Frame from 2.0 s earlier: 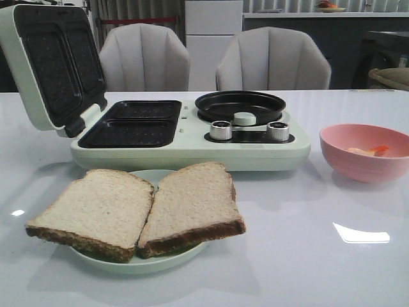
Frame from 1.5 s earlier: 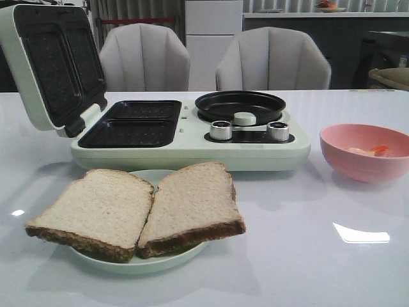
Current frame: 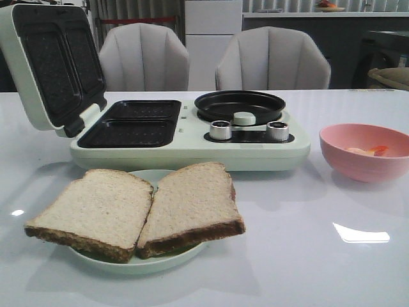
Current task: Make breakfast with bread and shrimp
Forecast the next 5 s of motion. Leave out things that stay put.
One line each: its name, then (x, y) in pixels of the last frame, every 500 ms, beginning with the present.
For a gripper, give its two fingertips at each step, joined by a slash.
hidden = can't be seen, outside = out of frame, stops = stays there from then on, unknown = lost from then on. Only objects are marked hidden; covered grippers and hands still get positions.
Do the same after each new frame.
robot's left gripper: outside outside outside outside outside outside outside outside (17, 206)/(1, 262) (48, 213)/(29, 265) (63, 208)/(44, 259)

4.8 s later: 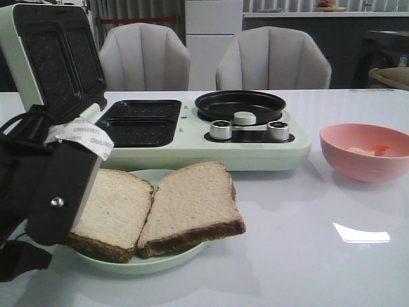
bread slice: (93, 214) (96, 206) (99, 197) (102, 189) (106, 132) (110, 74) (120, 59) (136, 68) (143, 83) (142, 95) (143, 100)
bread slice: (191, 209) (195, 208) (198, 208) (202, 207) stops
robot's left gripper: (61, 212)/(42, 263) (64, 222)/(45, 264) (64, 230)/(57, 246) (58, 190)/(53, 204) (39, 135)/(35, 150) (66, 44)/(64, 59) (91, 34)/(89, 44) (122, 53)/(121, 61) (127, 62)/(127, 70) (126, 91)/(126, 99) (127, 101)/(127, 110)

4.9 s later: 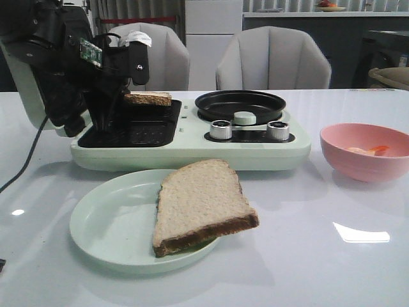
robot's left gripper: (127, 102)/(127, 109) (126, 93)/(129, 117) (125, 93)/(128, 119) (120, 31)/(134, 57) outside outside outside outside outside outside outside

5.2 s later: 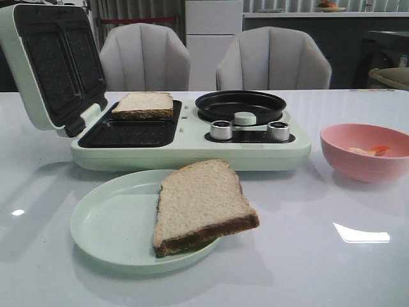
bread slice: (202, 207) (202, 207) (202, 207) (202, 207) (202, 207) (202, 207) (202, 207) (202, 207) (201, 201) (191, 136) (135, 81)
robot's right gripper: outside outside outside (304, 117)/(334, 142) (263, 160)/(288, 184) (226, 175)/(250, 197) (224, 169)/(249, 190) (209, 185)/(233, 209) (213, 188)/(227, 201) (202, 110)/(215, 125) (137, 48)/(150, 61)

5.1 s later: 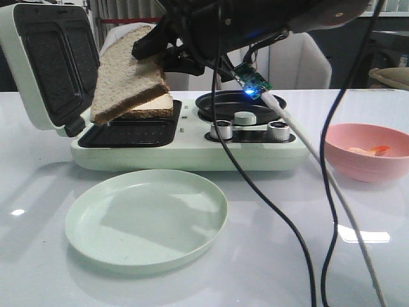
bread slice: (128, 75) (121, 100) (128, 112) (123, 118) (118, 123) stops
robot's right gripper: (135, 50)/(149, 62) (127, 78)/(140, 89) (130, 85)/(154, 102) (118, 99)/(147, 109) (129, 103)/(158, 108) (126, 25)/(156, 34) (209, 42)/(241, 42) outside outside outside outside

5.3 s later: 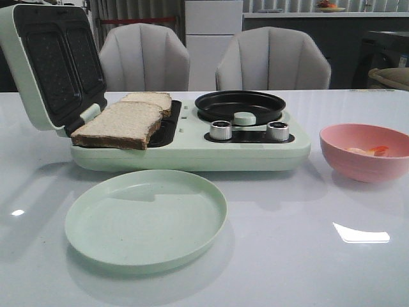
mint green sandwich maker lid: (53, 68) (53, 68) (53, 68) (53, 68) (53, 68) (53, 68) (53, 68) (55, 67) (92, 86) (130, 107) (129, 104)
robot's left gripper: outside outside outside outside outside outside/(4, 8) (30, 48)/(38, 21) (35, 36)/(39, 21) (82, 20)/(85, 3) (164, 68)/(173, 60) (167, 72)/(177, 66)

